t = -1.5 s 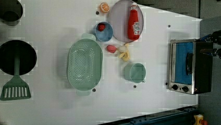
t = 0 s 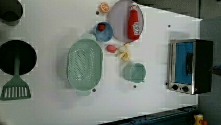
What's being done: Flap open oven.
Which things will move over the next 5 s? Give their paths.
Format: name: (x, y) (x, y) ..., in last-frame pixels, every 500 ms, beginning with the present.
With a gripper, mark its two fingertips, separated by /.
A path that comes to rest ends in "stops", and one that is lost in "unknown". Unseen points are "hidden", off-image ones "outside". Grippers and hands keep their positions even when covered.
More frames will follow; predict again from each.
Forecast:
blue oven door with black handle: (183, 63) (183, 63) (183, 63) (183, 63) (183, 63) (183, 63) (183, 63) (179, 63) (172, 63) (164, 63) (164, 63)
robot gripper: (209, 70)/(211, 69) (209, 69)/(211, 68) (208, 67)/(210, 67) (201, 66)/(203, 66) (194, 65)/(196, 65) (190, 65)/(192, 65) (188, 65)/(191, 65) (181, 64)/(183, 64) (169, 64)/(171, 64) (155, 64)/(157, 64) (155, 63)/(158, 63)

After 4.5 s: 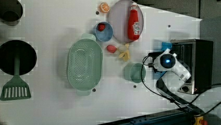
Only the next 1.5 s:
robot gripper: (155, 64)/(157, 64) (155, 63)/(158, 63) (161, 59)/(163, 60) (168, 54)/(170, 57)

